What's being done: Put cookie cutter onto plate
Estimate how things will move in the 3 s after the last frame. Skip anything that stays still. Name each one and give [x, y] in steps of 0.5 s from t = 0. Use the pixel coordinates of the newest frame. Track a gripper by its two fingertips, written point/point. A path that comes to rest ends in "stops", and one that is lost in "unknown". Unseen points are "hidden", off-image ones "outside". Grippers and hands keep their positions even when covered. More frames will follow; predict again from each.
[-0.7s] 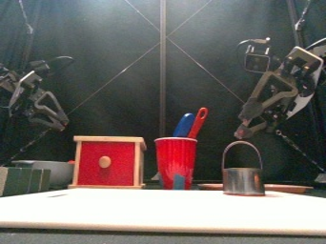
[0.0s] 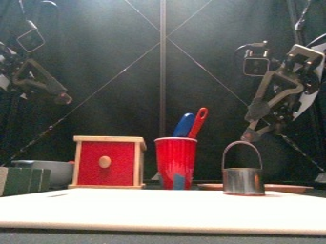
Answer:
metal cookie cutter: [243, 176] [243, 176] [237, 159] [231, 147] [233, 155] [240, 175] [240, 176]
left gripper: [70, 100]/[67, 103] [91, 112]/[88, 115] [102, 125]/[98, 128] [109, 133]/[105, 135] [109, 133]/[105, 136] [109, 133]/[105, 136] [111, 130]/[107, 133]
right gripper: [246, 136]/[243, 140] [240, 164]/[236, 165] [232, 147]/[229, 147] [225, 137]/[225, 137] [225, 148]/[227, 148] [230, 167]/[234, 168] [228, 155]/[237, 160]

